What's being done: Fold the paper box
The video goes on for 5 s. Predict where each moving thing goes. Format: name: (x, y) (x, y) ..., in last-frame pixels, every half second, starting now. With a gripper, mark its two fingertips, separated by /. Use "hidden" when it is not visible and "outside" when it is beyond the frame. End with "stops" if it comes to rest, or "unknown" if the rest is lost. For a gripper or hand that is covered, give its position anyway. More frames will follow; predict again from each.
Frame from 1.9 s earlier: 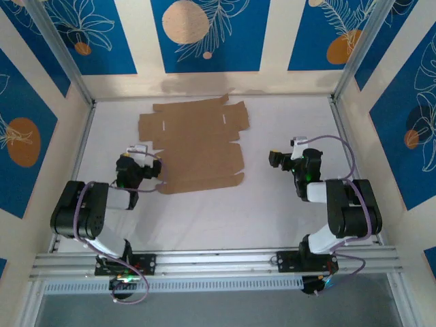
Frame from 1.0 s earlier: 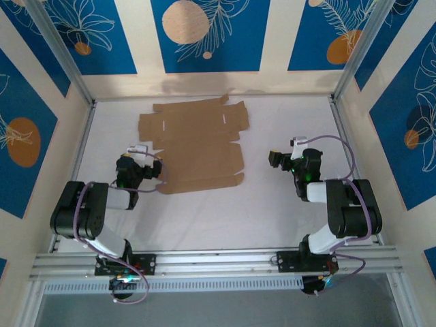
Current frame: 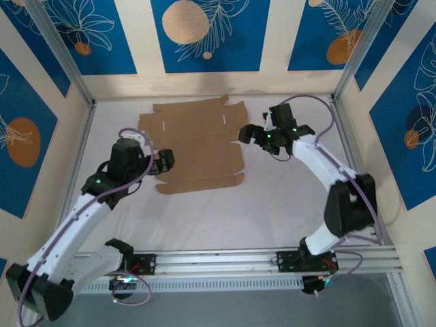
brown cardboard box: (196, 144) (196, 144) (196, 144) (201, 159) (201, 158) (198, 157) (198, 157) (198, 159) (185, 165) (178, 168) (188, 161)
robot's left gripper: (145, 157)/(169, 154) (163, 175)/(184, 174) (166, 177)/(186, 176) (157, 165)/(179, 164) (169, 151)/(190, 146) (171, 123)/(185, 105) (175, 125)/(186, 104) (180, 119)/(185, 107) (188, 118)/(188, 118) (185, 123)/(185, 123) (189, 121)/(189, 121)
robot's right gripper: (242, 137)/(262, 145) (246, 114)/(258, 121) (237, 118)/(242, 121) (243, 134)/(244, 134) (249, 141)/(249, 141) (245, 134)/(245, 134) (244, 135)/(245, 135) (243, 136)/(244, 136) (244, 140)/(247, 138) (251, 136)/(261, 133) (252, 121)/(262, 124)

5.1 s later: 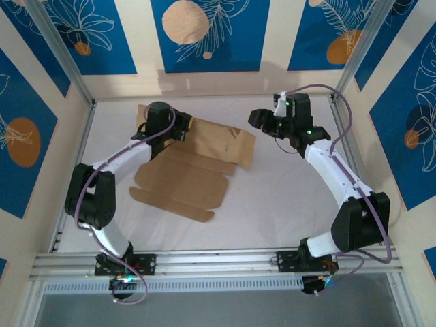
brown cardboard box: (190, 160) (206, 155) (200, 170) (202, 167) (202, 167) (200, 171) (194, 177) (193, 166) stops
robot's left gripper: (193, 118)/(193, 118) (207, 123)/(207, 123) (207, 133)/(207, 133) (207, 132)/(207, 132) (207, 132)/(207, 132) (206, 132)/(206, 132) (196, 134)/(200, 122) (193, 147)/(199, 132) (198, 139)/(200, 133) (200, 132)/(200, 132) (200, 131)/(200, 131)
robot's right gripper: (249, 118)/(258, 122) (234, 127)/(243, 135) (217, 124)/(225, 131) (213, 129)/(224, 125) (221, 147)/(228, 135) (223, 139)/(223, 139) (218, 140)/(218, 139) (213, 134)/(213, 134) (213, 136)/(214, 136) (215, 136)/(215, 135) (213, 142)/(221, 127)

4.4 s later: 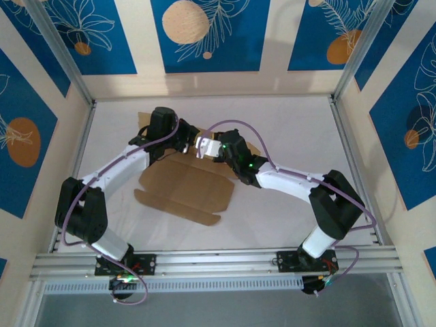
robot's right gripper: (214, 136)/(215, 136) (210, 145)/(217, 130) (240, 115)/(250, 115) (232, 133)/(243, 140) (226, 135)/(235, 144) (227, 136)/(228, 139) (226, 135)/(227, 136) (243, 140)/(247, 144) (245, 163)/(250, 165) (248, 150)/(257, 154) (243, 128)/(252, 132)

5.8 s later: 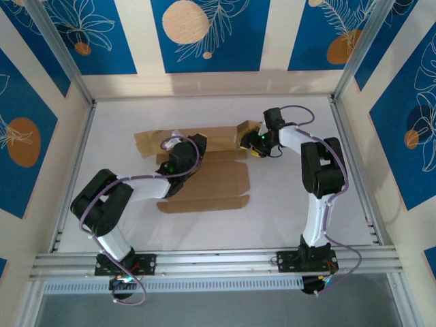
robot's right gripper: (241, 147)/(250, 152) (236, 150)/(244, 156) (231, 149)/(235, 153) (228, 153)/(230, 155) (228, 156)/(230, 157) (235, 157)/(241, 160) (265, 138)/(271, 140) (264, 139)/(270, 143) (247, 149)/(252, 146) (233, 153)/(237, 149) (233, 150)/(238, 145)

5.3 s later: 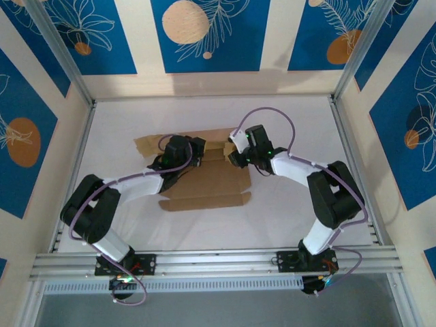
robot's right gripper: (230, 156)/(235, 152) (233, 165)/(239, 161) (236, 163)/(246, 155) (236, 167)/(249, 159) (230, 155)/(242, 148) (229, 157)/(241, 149) (229, 164)/(240, 154) (226, 160)/(236, 152) (224, 158)/(235, 149) (225, 154)/(235, 146) (229, 146)/(235, 142)

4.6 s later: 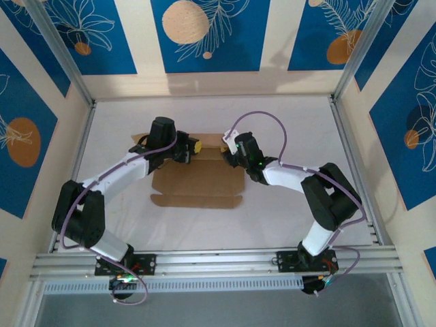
brown cardboard box: (193, 170) (193, 169) (196, 170) (195, 169) (197, 173) (202, 176) (212, 174) (221, 172) (225, 174) (224, 177) (224, 178)
robot's left gripper: (202, 145)/(202, 145) (208, 148)/(208, 148) (212, 151)/(212, 151) (209, 152)/(209, 152) (169, 114)/(174, 107) (172, 150)/(175, 146) (198, 152)/(199, 149) (200, 153)/(201, 149) (187, 136)/(189, 131) (185, 137)/(188, 133) (194, 141)/(197, 136)
robot's right gripper: (225, 151)/(235, 144) (230, 144)/(235, 141) (235, 142)/(238, 141) (234, 139)/(236, 138) (233, 141)/(235, 140) (235, 140)/(237, 139) (242, 128)/(245, 127) (241, 138)/(251, 134) (239, 139)/(251, 133) (247, 145)/(257, 136) (243, 143)/(250, 135)

